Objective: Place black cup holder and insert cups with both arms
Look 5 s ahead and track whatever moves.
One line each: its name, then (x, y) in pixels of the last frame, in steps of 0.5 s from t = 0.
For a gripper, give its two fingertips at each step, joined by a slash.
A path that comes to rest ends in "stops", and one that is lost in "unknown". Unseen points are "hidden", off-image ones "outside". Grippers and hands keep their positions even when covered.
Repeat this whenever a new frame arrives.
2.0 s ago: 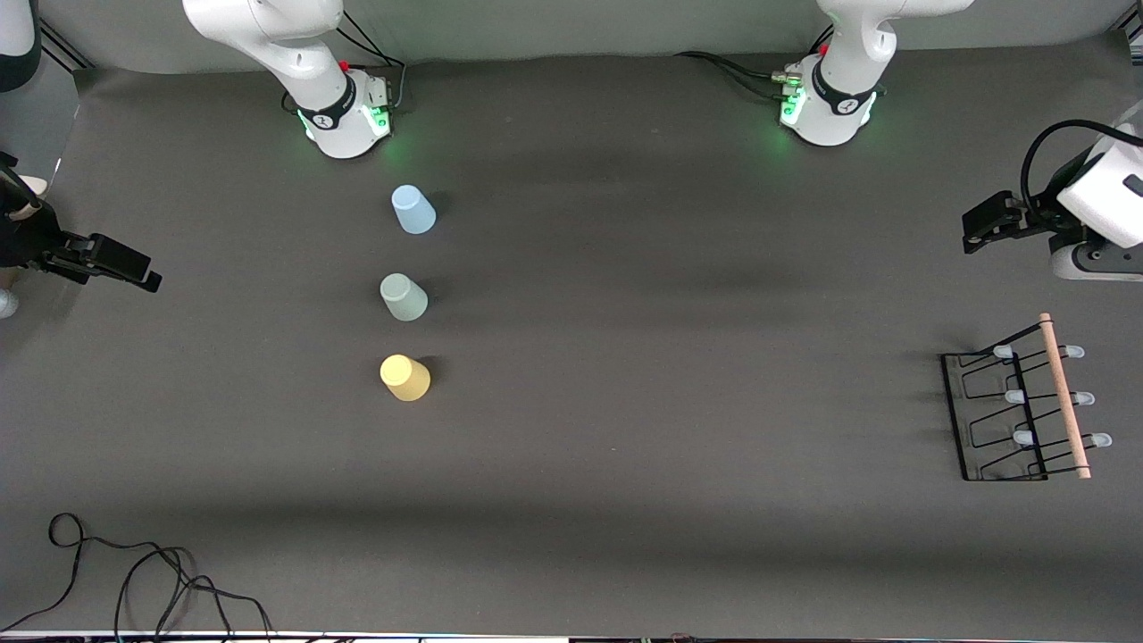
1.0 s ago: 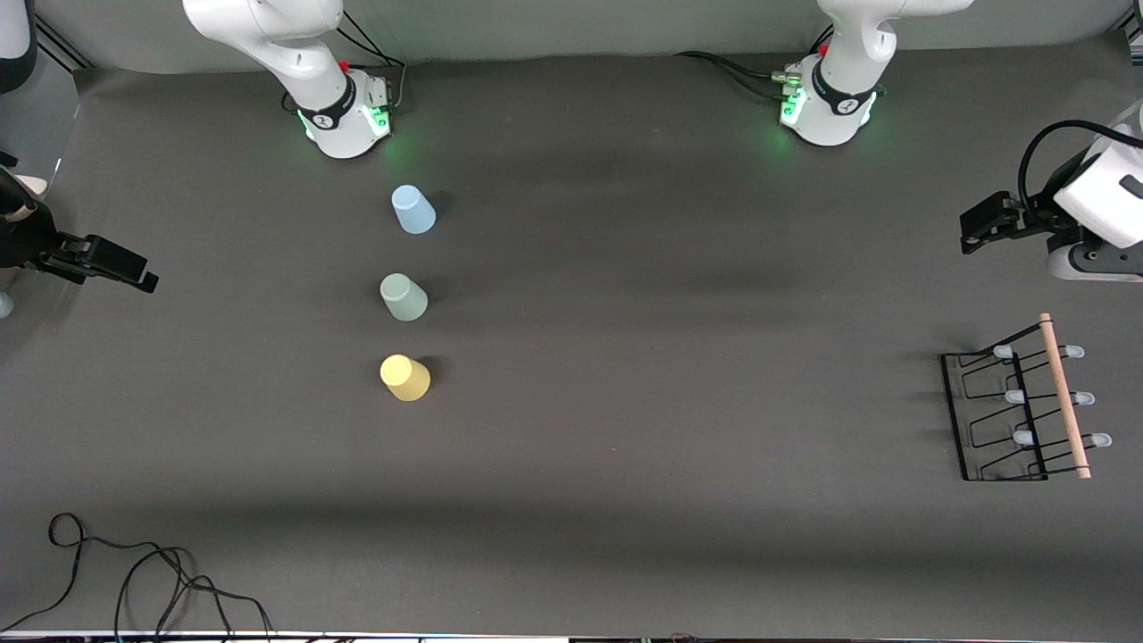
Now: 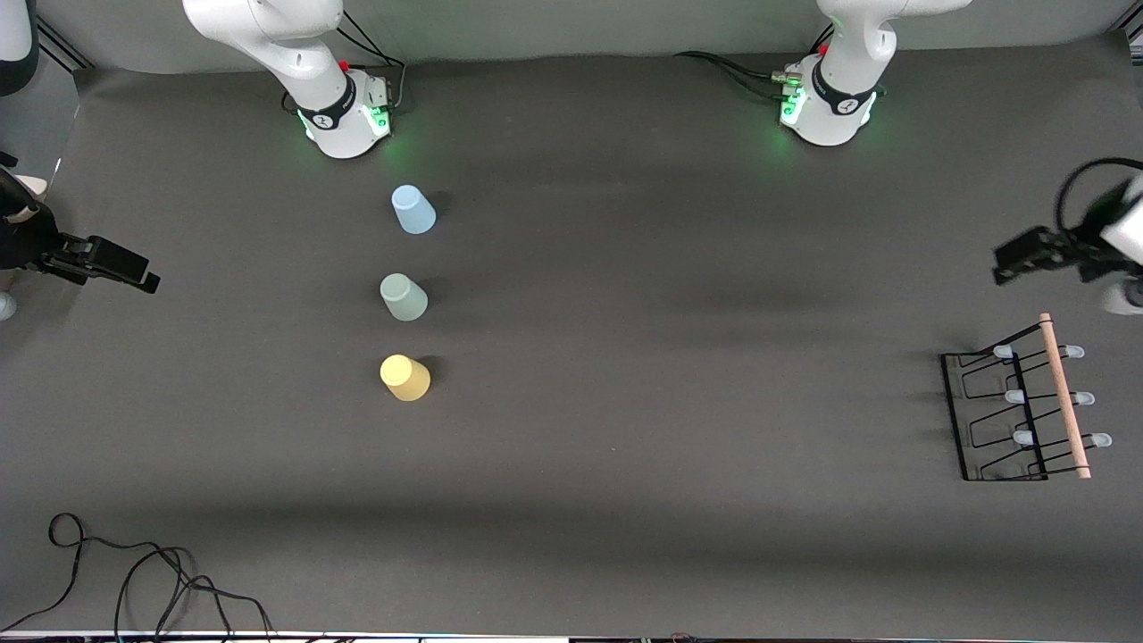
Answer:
black wire cup holder with wooden handle: (1018, 404) (1018, 404) (1018, 404) (1018, 404) (1018, 404) (1018, 404) (1019, 406) (986, 411) (911, 415) (790, 377) (699, 345)
robot's left gripper: (1003, 279)/(1082, 276) (1016, 299)/(1096, 296) (1023, 311)/(1103, 307) (1047, 377)/(1120, 374) (1020, 393)/(1080, 392) (1031, 398)/(1073, 399) (1046, 396)/(1070, 397) (1044, 410)/(1055, 410) (951, 405)/(961, 404) (802, 377)/(812, 375) (671, 310)/(681, 309)

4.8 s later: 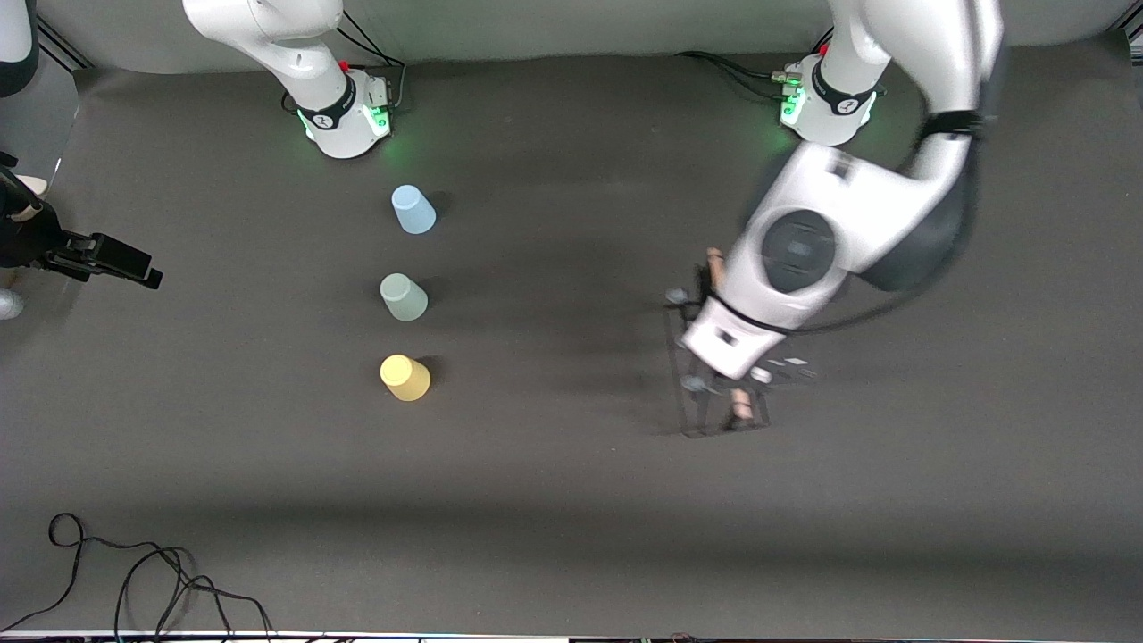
black wire cup holder with wooden handle: (718, 350) (677, 339) (636, 329) (599, 320) stops
robot's left gripper: (726, 338)/(736, 337) (632, 310)/(641, 310) (598, 305)/(607, 306) (591, 302)/(600, 303) (590, 304)/(599, 305) (585, 306)/(603, 307) (577, 306)/(621, 308) (688, 315)/(743, 308) (865, 326)/(934, 324) (997, 290)/(1074, 293) (1003, 264)/(1081, 264)
robot's right gripper: (93, 275)/(157, 282) (95, 272)/(159, 278) (93, 272)/(157, 278) (93, 271)/(157, 277) (101, 257)/(165, 263) (138, 249)/(200, 252) (190, 259)/(247, 260) (254, 258)/(308, 261) (324, 270)/(374, 273) (358, 295)/(405, 297) (376, 299)/(420, 300)

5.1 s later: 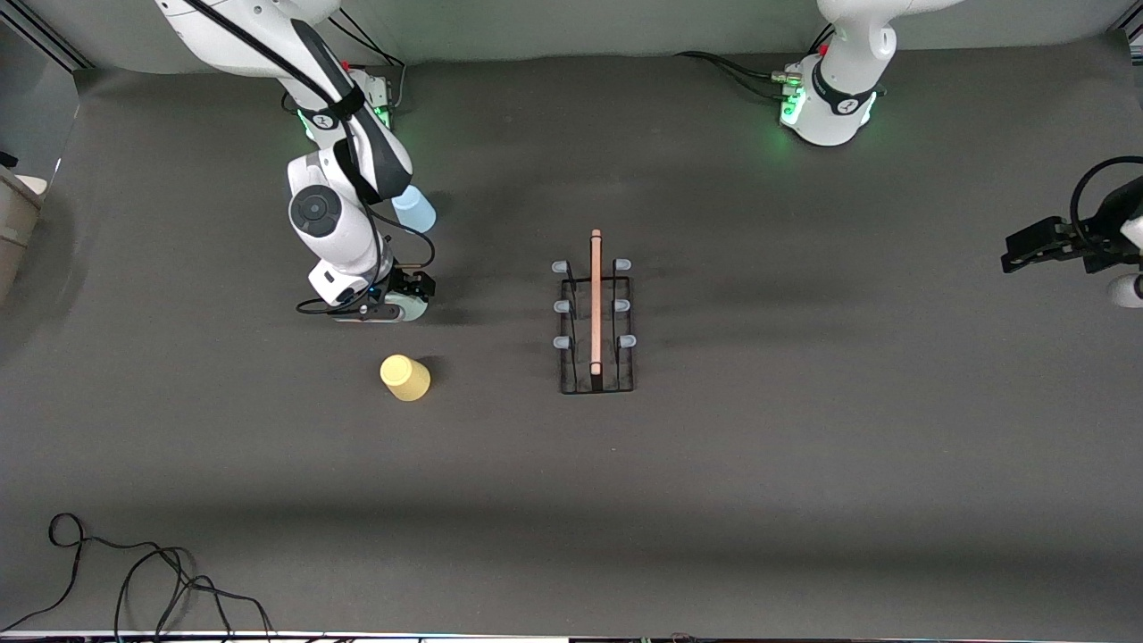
pale green cup: (404, 296) (407, 296) (403, 295) (425, 278) (501, 254) (543, 269) (554, 274) stops
robot's left gripper: (1008, 265)/(1085, 265) (1010, 271)/(1086, 271) (1009, 271)/(1085, 271) (995, 275)/(1069, 277) (993, 280)/(1067, 283) (993, 276)/(1068, 279) (991, 277)/(1068, 279) (992, 279)/(1070, 282) (984, 284)/(1062, 288) (972, 293)/(1047, 297) (981, 291)/(1059, 295)
robot's right gripper: (380, 297)/(423, 298) (383, 296)/(423, 298) (385, 296)/(417, 298) (402, 272)/(436, 278) (483, 245)/(518, 254) (526, 260)/(559, 271) (535, 265)/(567, 276) (540, 268)/(572, 279) (535, 267)/(579, 282) (469, 269)/(521, 284) (370, 322)/(426, 330)

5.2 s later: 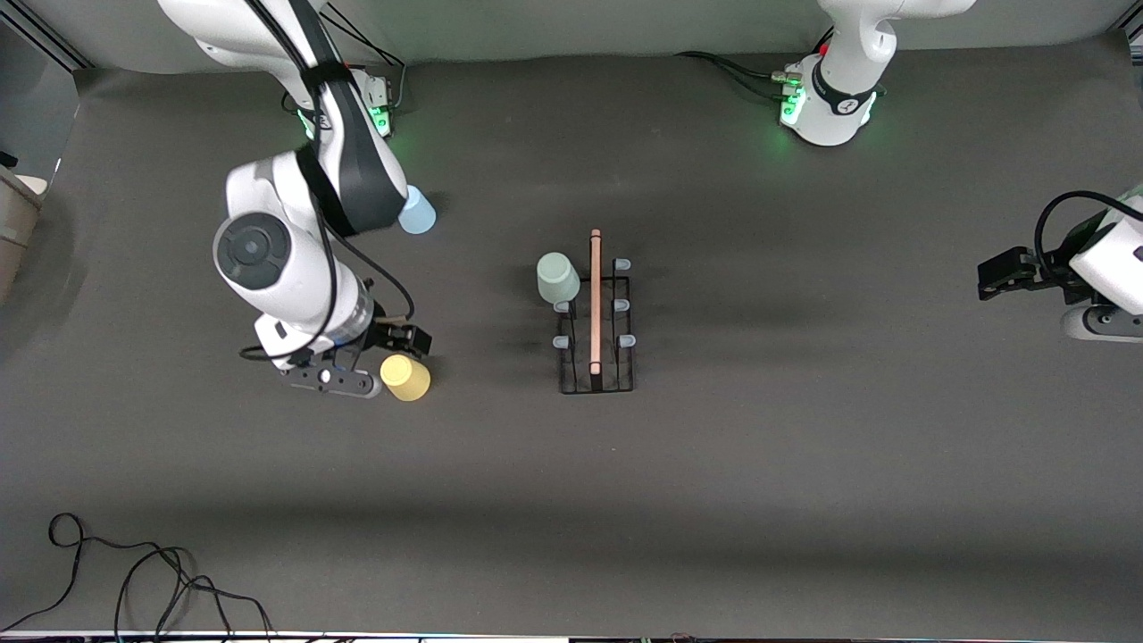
yellow cup: (405, 377) (405, 377) (405, 377) (405, 377) (406, 377) (408, 376) (413, 369) (437, 350) (514, 340) (552, 349) (556, 357)
robot's right gripper: (362, 345)/(417, 354) (359, 378)/(409, 385) (363, 385)/(411, 392) (372, 380)/(418, 386) (373, 374)/(418, 381) (387, 373)/(424, 378) (394, 363)/(426, 370) (419, 344)/(452, 356) (498, 329)/(532, 344) (537, 338)/(569, 355) (541, 346)/(572, 362)

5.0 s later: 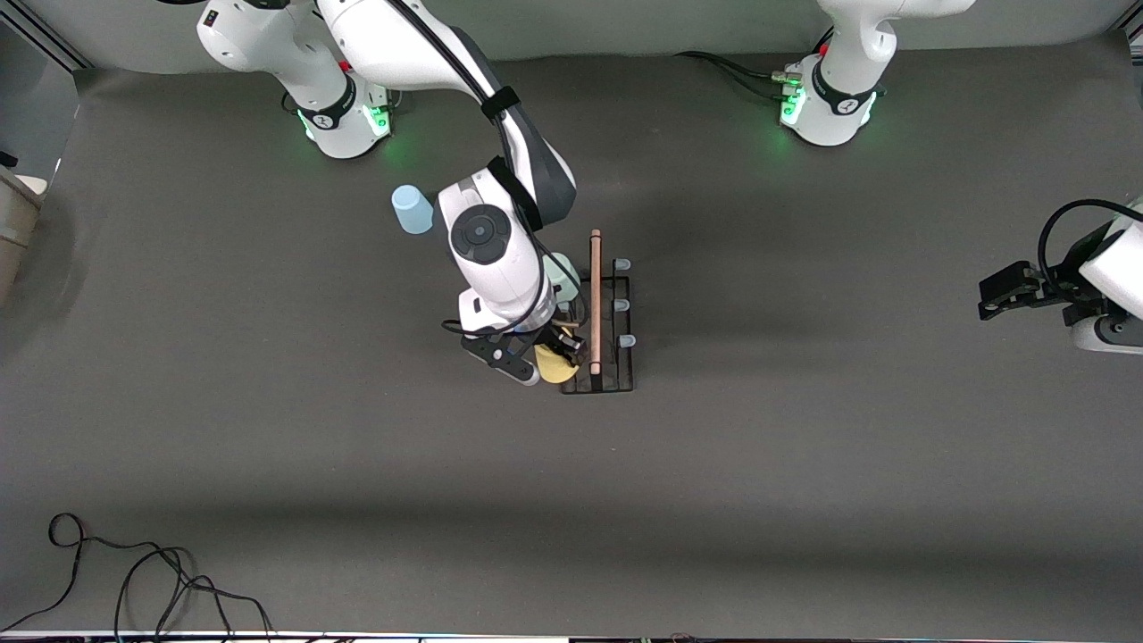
robot's right gripper: (541, 345)/(572, 362) (541, 346)/(577, 365) (535, 346)/(578, 368) (443, 320)/(494, 343) (280, 275)/(340, 290) (168, 266)/(233, 276) (170, 266)/(235, 276) (170, 266)/(235, 276) (166, 275)/(228, 286) (158, 274)/(217, 283) (146, 269)/(203, 277)

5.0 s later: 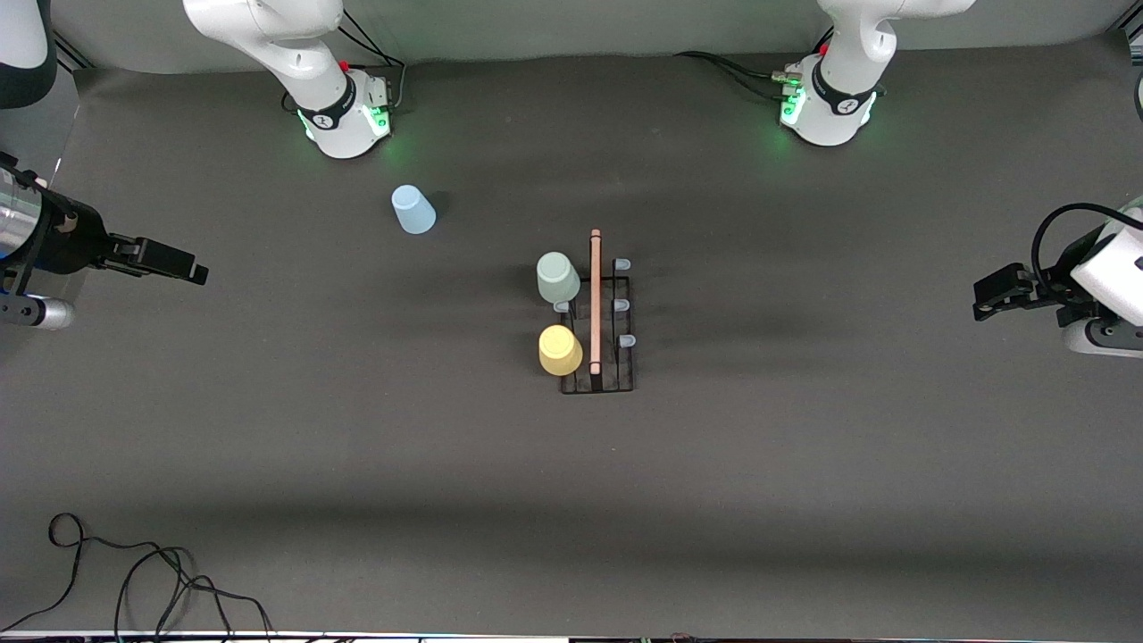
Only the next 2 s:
robot's left gripper: (980, 313)/(1057, 319) (981, 314)/(1059, 320) (995, 298)/(1076, 304) (999, 287)/(1081, 292) (996, 285)/(1078, 292)

